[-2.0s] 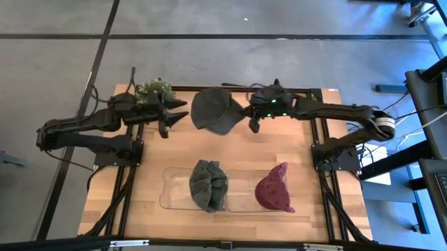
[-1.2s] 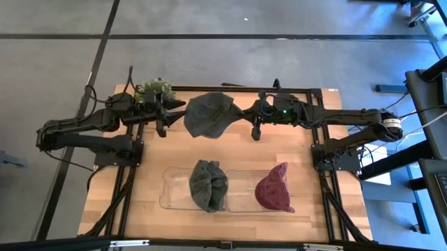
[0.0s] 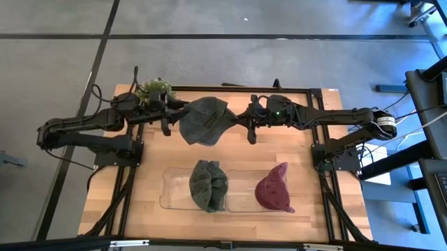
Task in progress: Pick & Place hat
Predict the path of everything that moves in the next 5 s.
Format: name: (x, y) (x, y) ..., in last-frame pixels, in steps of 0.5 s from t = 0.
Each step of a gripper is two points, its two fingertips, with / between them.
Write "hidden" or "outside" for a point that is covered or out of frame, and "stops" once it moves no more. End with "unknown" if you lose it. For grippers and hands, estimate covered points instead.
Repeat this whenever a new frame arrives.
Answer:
dark gray baseball cap: (206, 121) (203, 120) (192, 119) (184, 127) (177, 136) (182, 164) (187, 186) (183, 190) (178, 173) (179, 152) (182, 143)
robot's left gripper: (190, 103)/(191, 109) (191, 104)/(191, 105) (187, 106)/(187, 107) (184, 108)/(185, 109) (176, 117)/(177, 118) (174, 151)/(175, 153) (179, 179)/(180, 181) (171, 182)/(171, 183) (168, 168)/(168, 170) (172, 136)/(173, 137) (174, 127)/(176, 129)
robot's right gripper: (231, 120)/(231, 120) (231, 120)/(231, 119) (233, 120)/(234, 117) (234, 121)/(234, 117) (235, 145)/(233, 141) (237, 157)/(235, 154) (239, 164)/(237, 161) (238, 162)/(237, 159) (228, 159)/(227, 155) (220, 163)/(219, 159) (217, 158)/(217, 148)

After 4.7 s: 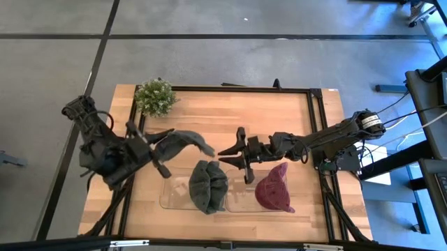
dark gray baseball cap: (181, 144) (182, 142) (184, 140) (190, 146) (199, 157) (209, 169) (213, 177) (217, 185) (221, 191) (224, 194) (228, 198)
robot's left gripper: (175, 131)/(176, 132) (174, 126)/(175, 127) (177, 123)/(179, 125) (177, 123)/(178, 125) (165, 133)/(168, 136) (169, 138)/(171, 142) (180, 153)/(182, 157) (180, 168)/(183, 176) (190, 191)/(190, 210) (198, 185)/(198, 205) (206, 185)/(204, 205)
robot's right gripper: (218, 159)/(218, 155) (215, 156)/(216, 143) (203, 149)/(206, 138) (205, 140)/(205, 139) (217, 145)/(217, 144) (231, 158)/(231, 157) (233, 163)/(233, 163) (240, 175)/(239, 175) (243, 179)/(242, 178) (245, 184)/(245, 184) (246, 184)/(245, 184)

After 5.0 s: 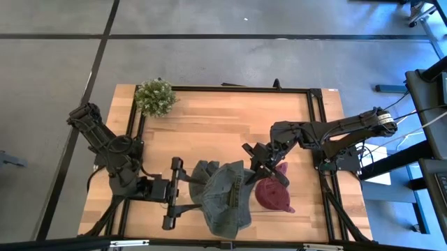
dark gray baseball cap: (228, 198) (228, 198) (226, 196) (226, 196) (223, 196) (215, 192) (194, 176) (182, 185) (186, 183) (190, 184) (192, 185)
robot's left gripper: (206, 185)/(204, 205) (206, 185)/(204, 205) (206, 188)/(204, 201) (205, 191)/(205, 198) (205, 192)/(205, 197) (203, 187)/(202, 192) (180, 171)/(180, 175) (177, 177)/(177, 182) (177, 178)/(177, 182) (185, 179)/(186, 183) (193, 187)/(193, 190)
robot's right gripper: (246, 184)/(245, 184) (246, 185)/(245, 184) (246, 184)/(245, 184) (245, 183)/(244, 183) (245, 184)/(244, 183) (250, 182)/(244, 175) (259, 171)/(253, 162) (253, 165)/(248, 156) (249, 158)/(246, 149) stops

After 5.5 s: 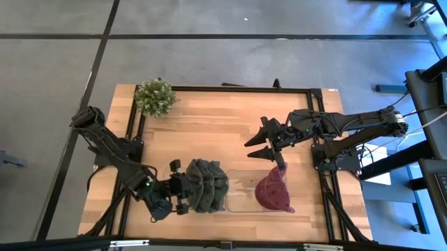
robot's left gripper: (200, 181)/(200, 185) (200, 178)/(201, 186) (188, 151)/(191, 161) (195, 141)/(197, 151) (179, 128)/(180, 136) stops
robot's right gripper: (247, 156)/(245, 146) (247, 156)/(245, 146) (248, 155)/(246, 146) (259, 148)/(258, 139) (280, 141)/(279, 133) (287, 140)/(286, 132) (284, 139)/(284, 132) (282, 139)/(283, 131) stops

